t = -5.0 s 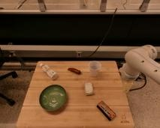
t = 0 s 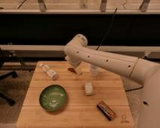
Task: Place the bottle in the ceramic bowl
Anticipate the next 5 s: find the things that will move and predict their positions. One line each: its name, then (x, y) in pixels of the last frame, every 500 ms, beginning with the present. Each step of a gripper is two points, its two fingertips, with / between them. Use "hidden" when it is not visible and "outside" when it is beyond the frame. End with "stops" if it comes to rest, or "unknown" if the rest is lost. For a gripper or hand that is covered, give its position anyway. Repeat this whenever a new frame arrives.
robot's right gripper: (78, 75)/(67, 63) (71, 72)/(59, 61) (67, 70)/(55, 60) (65, 69)/(53, 60) (63, 68)/(50, 60) (61, 68)/(48, 61) (60, 69)/(48, 61) (60, 70)/(47, 63) (60, 70)/(47, 63) (58, 70)/(43, 67) (56, 70)/(42, 70)

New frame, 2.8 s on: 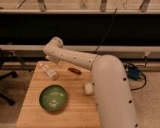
small white-labeled plastic bottle: (49, 72) (49, 72) (49, 72) (49, 72) (49, 72) (49, 71) (49, 72) (49, 73) (48, 74) (48, 75) (48, 75)
robot's right gripper: (61, 69)/(48, 61) (60, 70)/(47, 62) (60, 70)/(47, 63) (59, 69)/(44, 65) (57, 70)/(42, 69) (55, 71)/(40, 71) (55, 73)/(40, 75) (54, 74)/(44, 76) (50, 73)/(49, 73) (51, 74)/(50, 74) (51, 74)/(50, 74)

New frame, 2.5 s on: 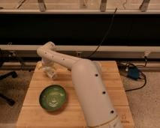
small white-labeled plastic bottle: (49, 71) (49, 72) (49, 73) (48, 74) (48, 75) (48, 75) (48, 76) (48, 77) (48, 78) stops
robot's right gripper: (55, 71)/(40, 71) (55, 73)/(40, 75) (54, 74)/(44, 76) (50, 73)/(49, 73) (51, 74)/(50, 74) (51, 74)/(50, 74) (50, 74)/(49, 74) (46, 72)/(46, 72) (45, 75)/(44, 75) (47, 80)/(46, 80) (48, 80)/(47, 80)

